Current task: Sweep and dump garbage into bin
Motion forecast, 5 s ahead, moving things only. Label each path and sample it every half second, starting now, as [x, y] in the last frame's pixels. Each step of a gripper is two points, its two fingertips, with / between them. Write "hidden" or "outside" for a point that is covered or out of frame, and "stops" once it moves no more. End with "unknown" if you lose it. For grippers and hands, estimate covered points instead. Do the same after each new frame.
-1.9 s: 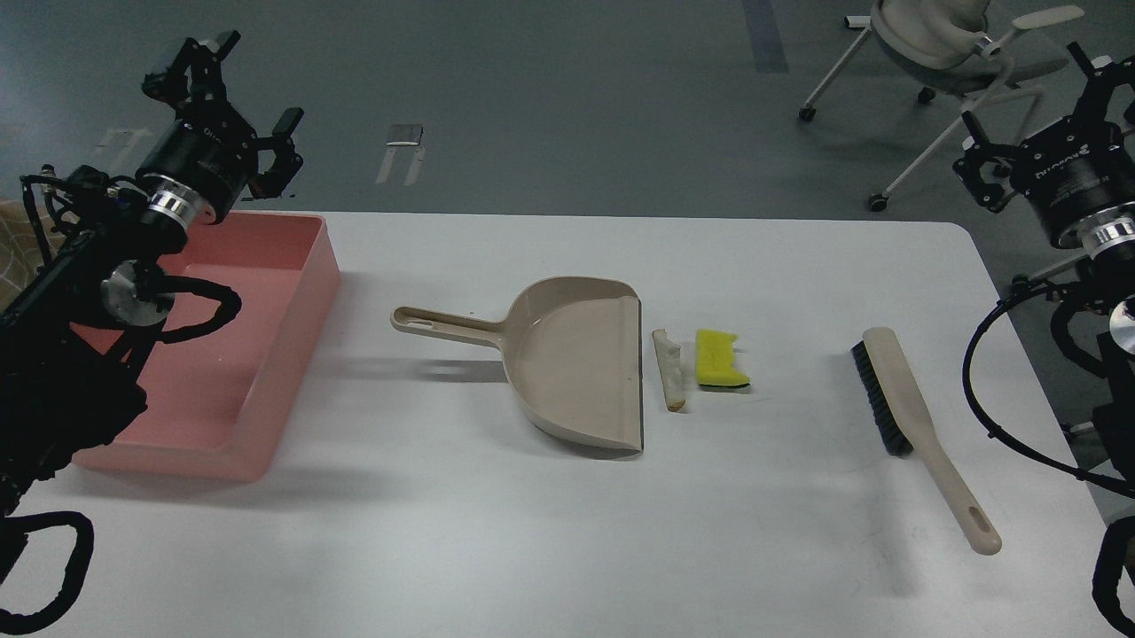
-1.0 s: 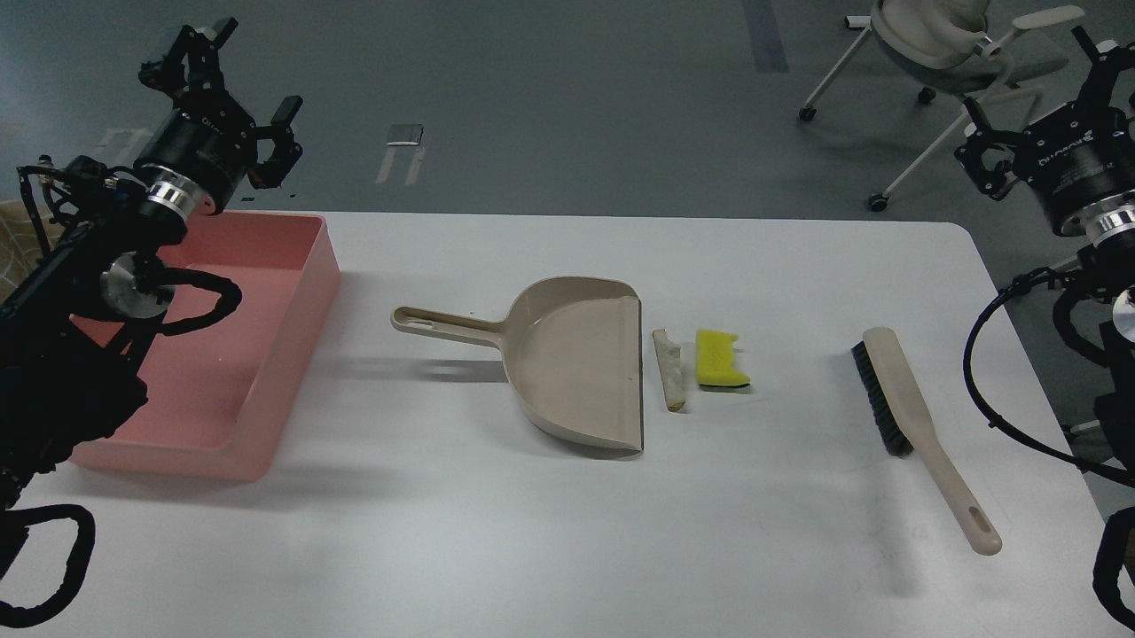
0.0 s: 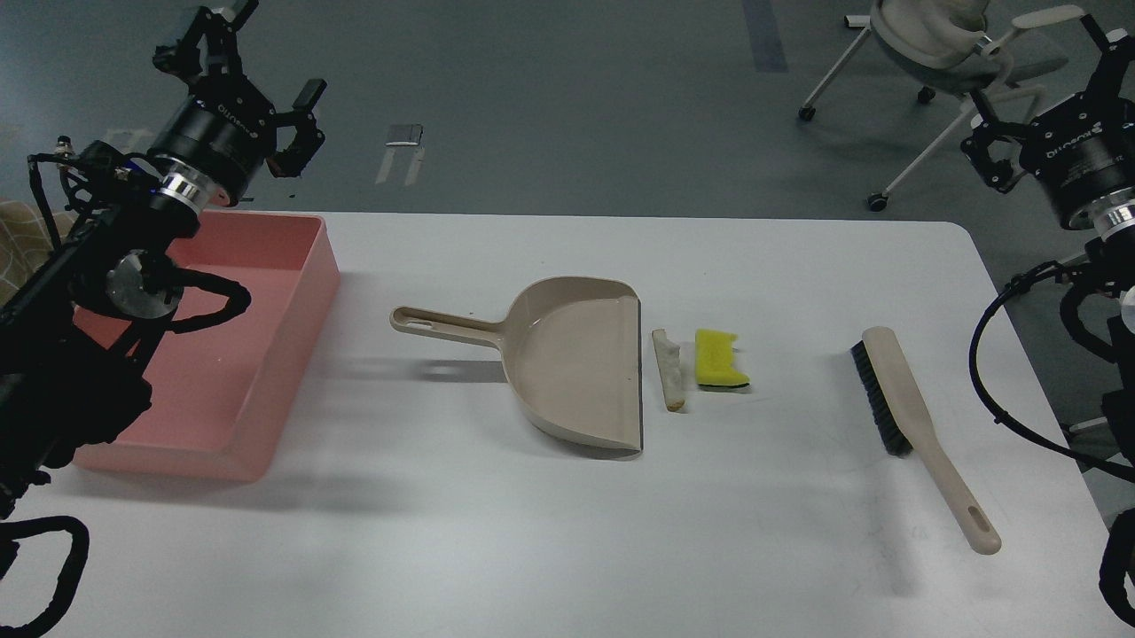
robot's left gripper: [252, 6]/[316, 81] [257, 61]/[319, 138] [260, 204]/[315, 271] [348, 250]/[371, 302] [395, 306]/[402, 355] [399, 316]/[403, 354] [412, 305]/[417, 343] [431, 301]/[436, 341] [395, 321]/[396, 360] [373, 315]/[373, 354] [372, 294]/[373, 337]
robot's right gripper: [1090, 19]/[985, 85] [1122, 13]/[1011, 79] [1133, 20]/[1020, 83] [1130, 24]/[1017, 87] [1131, 34]/[1019, 95] [1129, 39]/[1018, 100] [1127, 46]/[1017, 106] [1128, 49]/[1018, 109] stops

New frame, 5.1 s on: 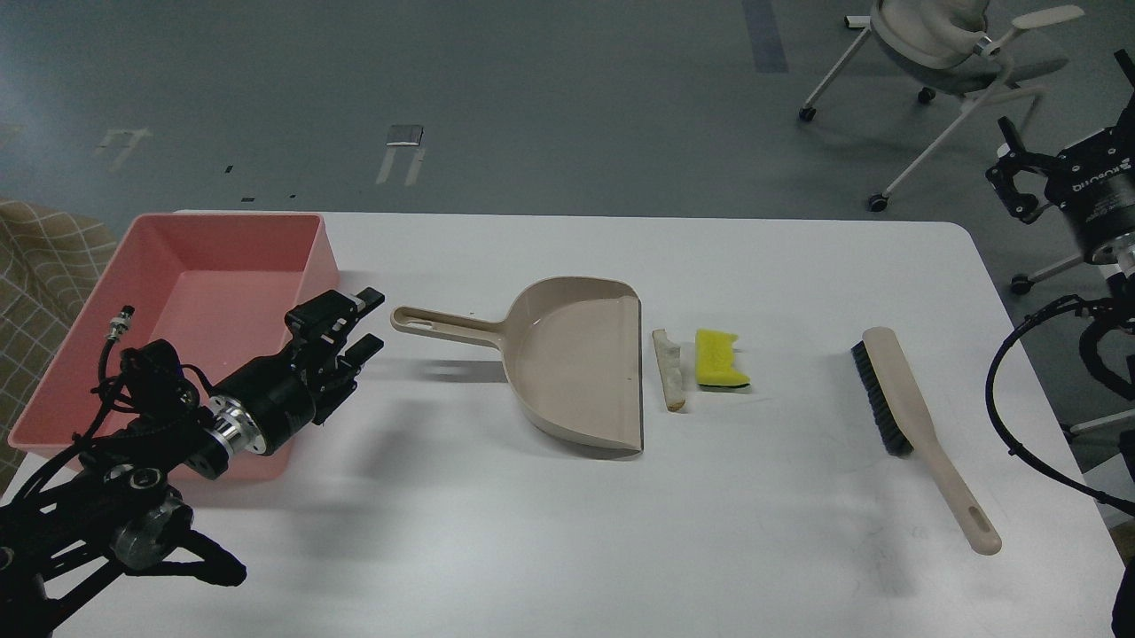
robot's left gripper: [376, 297]/[376, 339] [424, 319]/[418, 364] [439, 320]/[436, 368] [450, 312]/[445, 359] [435, 308]/[430, 356] [438, 288]/[435, 331] [448, 297]/[445, 326] [444, 297]/[442, 321] [430, 294]/[427, 324] [423, 292]/[421, 322] [426, 288]/[425, 312]
robot's right gripper: [1122, 55]/[1013, 115] outside/[1027, 130] outside/[1027, 138] outside/[1028, 142] outside/[1032, 148] outside/[1032, 147] outside/[1032, 148] outside/[1030, 149] stops

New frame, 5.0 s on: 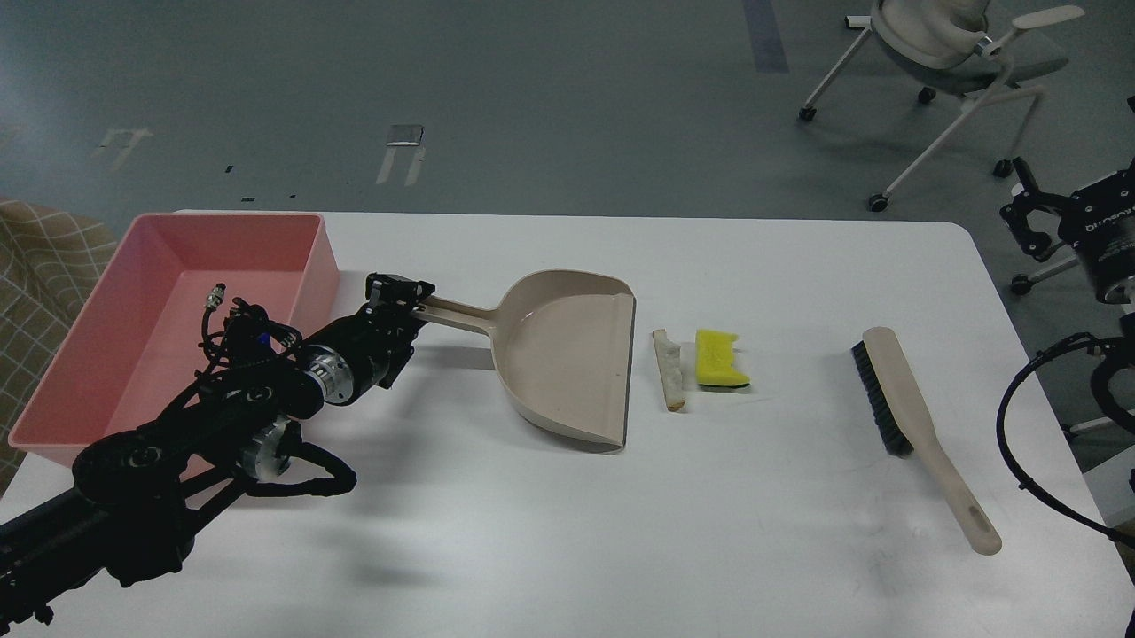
beige dustpan: [532, 351] [551, 316] [559, 294] [550, 301] [542, 308] [534, 330] [544, 342] [544, 342] [544, 342] [543, 341] [540, 356]
beige hand brush with black bristles: [917, 431] [917, 431] [917, 431] [917, 431] [917, 431] [917, 431] [917, 431] [917, 431] [916, 430] [913, 428] [898, 403]
robot's left gripper: [427, 287]/[425, 310] [429, 284]/[429, 298] [432, 265]/[432, 268] [418, 245]/[417, 248] [409, 256]/[409, 256] [406, 287]/[406, 287] [418, 297]/[418, 297] [419, 295]/[419, 295] [419, 296]/[419, 296] [417, 295]/[417, 295] [414, 313]/[414, 313]
robot's right gripper: outside/[1028, 155] outside/[1030, 155] outside/[1032, 153] outside/[1078, 152] [1130, 163]/outside [980, 315]/[1041, 345] [938, 409]/[993, 433] [907, 426]/[960, 445] [894, 450]/[936, 463] [913, 463]/[913, 463] [900, 434]/[900, 434]

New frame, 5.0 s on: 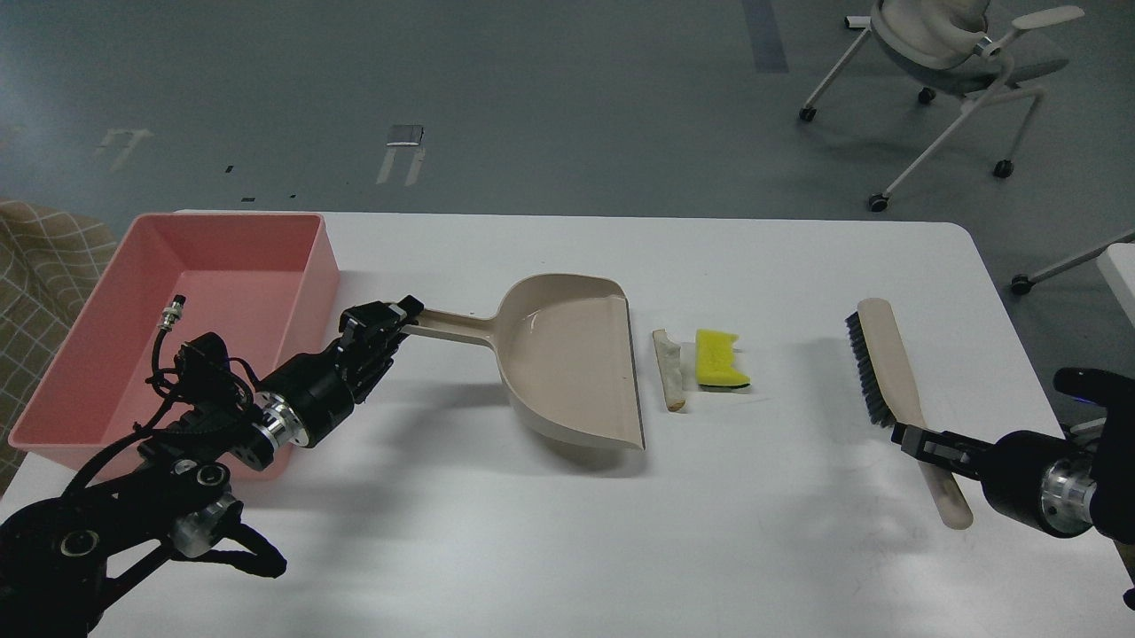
beige dustpan: [539, 356] [551, 362] [566, 364] [568, 365] [569, 367] [569, 368] [569, 368] [567, 372] [567, 369] [569, 367] [580, 358]
beige hand brush with black bristles: [901, 404] [818, 385] [802, 388] [786, 385] [727, 373] [715, 352] [703, 331] [727, 392] [663, 408] [664, 374] [735, 346]
yellow sponge piece: [720, 360] [720, 360] [720, 360] [715, 359] [679, 353] [648, 338] [617, 324] [607, 323] [579, 328] [595, 338] [612, 332]
slice of bread: [669, 370] [669, 370] [669, 370] [669, 370] [669, 370] [668, 367] [667, 364] [659, 367] [604, 383] [602, 395] [615, 385]
robot's left gripper: [414, 312]/[414, 312] [426, 318]/[426, 318] [440, 321]/[440, 321] [444, 324]/[444, 324] [446, 323]/[446, 323] [449, 319]/[449, 319] [446, 325]/[446, 325] [449, 327]/[449, 327] [450, 324]/[450, 324] [451, 323]/[451, 323] [458, 314]/[458, 314]
robot's right gripper: [901, 435]/[901, 435] [820, 419]/[820, 419] [805, 422]/[805, 422] [792, 419]/[792, 419] [720, 405]/[720, 405] [642, 405]/[642, 405] [677, 353]/[677, 353] [736, 424]/[736, 424] [669, 453]/[669, 453] [647, 412]/[647, 412] [740, 383]/[741, 383]

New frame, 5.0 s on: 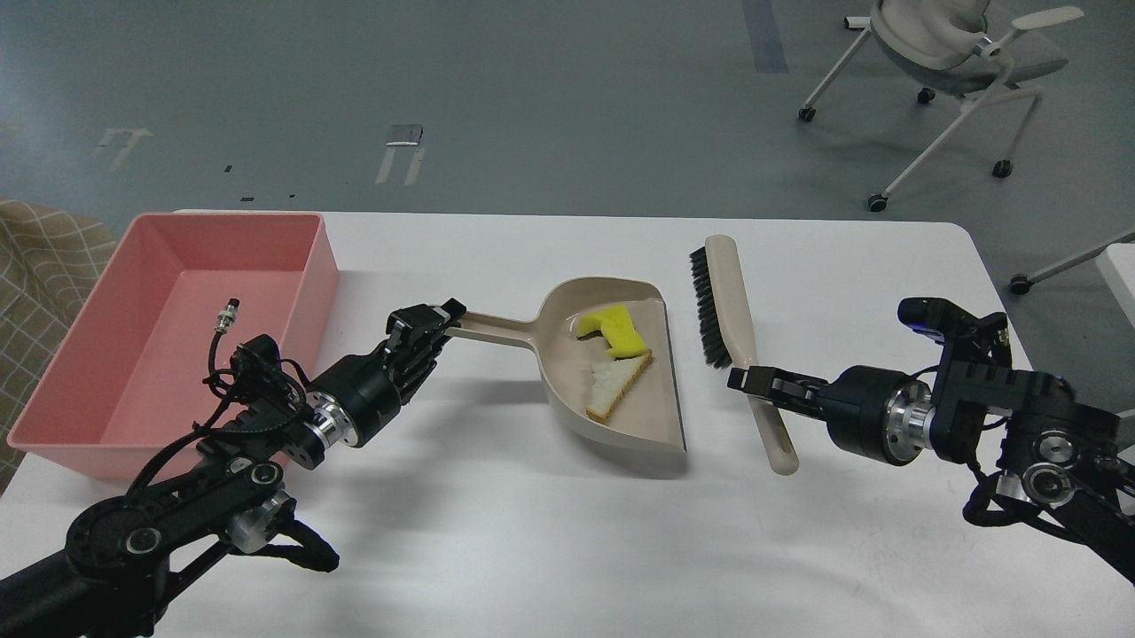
beige dustpan: [580, 358] [587, 339] [566, 291] [559, 288] [556, 288] [549, 285] [510, 249] [440, 213] [338, 204] [259, 217] [188, 242]
beige hand brush with black bristles: [738, 346] [844, 377] [899, 397] [903, 417] [904, 425] stops
yellow sponge piece: [612, 331] [622, 310] [600, 261] [594, 259] [591, 259] [585, 257] [544, 220] [473, 187] [375, 177] [299, 192] [231, 215]
slice of bread: [615, 385] [622, 365] [603, 318] [597, 315] [594, 314] [588, 312] [549, 274] [486, 238] [390, 227] [316, 240] [248, 262]
robot's left gripper: [458, 314]/[458, 314] [460, 292]/[460, 292] [433, 257]/[433, 257] [430, 255]/[430, 255] [428, 256]/[428, 256] [418, 253]/[418, 253] [370, 223]/[370, 223] [295, 200]/[295, 200] [188, 195]/[188, 195] [74, 209]/[74, 209] outside
robot's right gripper: [744, 383]/[744, 383] [854, 419]/[855, 419] [895, 433]/[898, 434] [896, 458]/[901, 460] [886, 450]/[920, 463] [907, 399]/[968, 423] [911, 204]/[927, 263] [875, 166]/[838, 239] [901, 166]/[853, 237] [907, 177]/[859, 247] [909, 177]/[861, 246]

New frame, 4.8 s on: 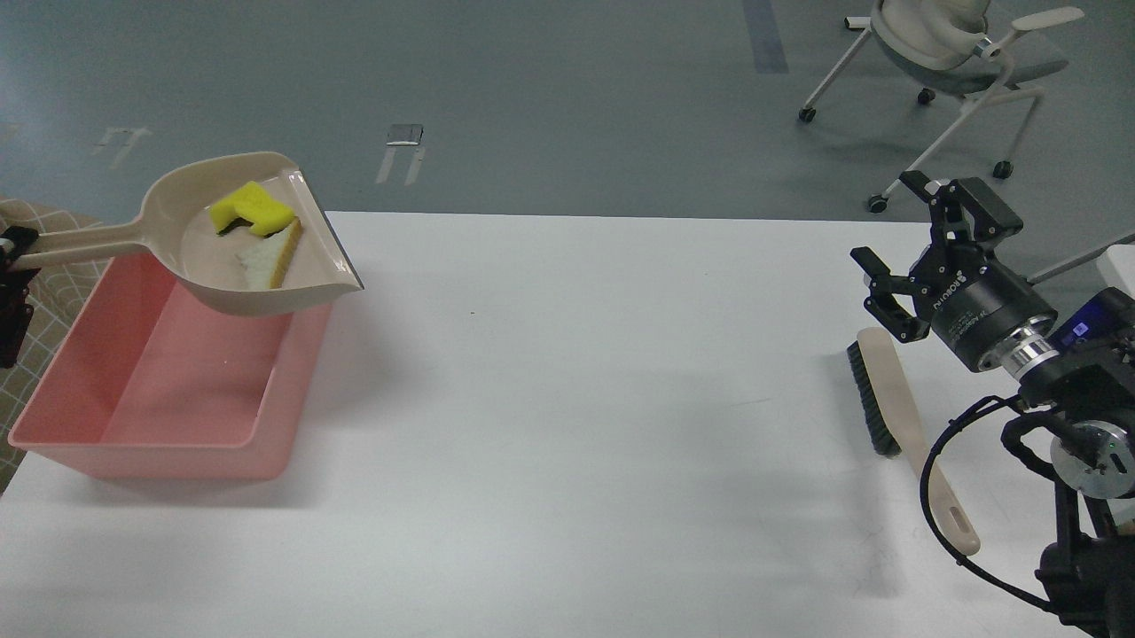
beige dustpan: [211, 236] [135, 256] [117, 257] [71, 282] [65, 240] [119, 202] [216, 153] [316, 144] [455, 193] [533, 265] [569, 315]
yellow sponge piece: [252, 209] [183, 228] [170, 229] [135, 257] [243, 289] [251, 302] [240, 303] stops
slice of bread: [270, 255] [198, 279] [183, 285] [137, 322] [245, 330] [278, 338] [282, 337] [284, 337] [284, 337] hidden hidden
robot's left gripper: [33, 240]/[33, 240] outside outside outside outside outside [9, 33]/[9, 33] [122, 75]/[122, 75] [312, 142]/[312, 142] [417, 212]/[417, 212] [457, 256]/[457, 256]
robot's right gripper: [908, 174]/[859, 244] [910, 177]/[861, 247] [910, 178]/[861, 248] [913, 188]/[864, 257] [919, 202]/[868, 269] [946, 202]/[886, 269] [990, 81]/[911, 159] outside/[955, 54] outside/[938, 49] [1038, 7]/[934, 76] [1031, 24]/[930, 90]

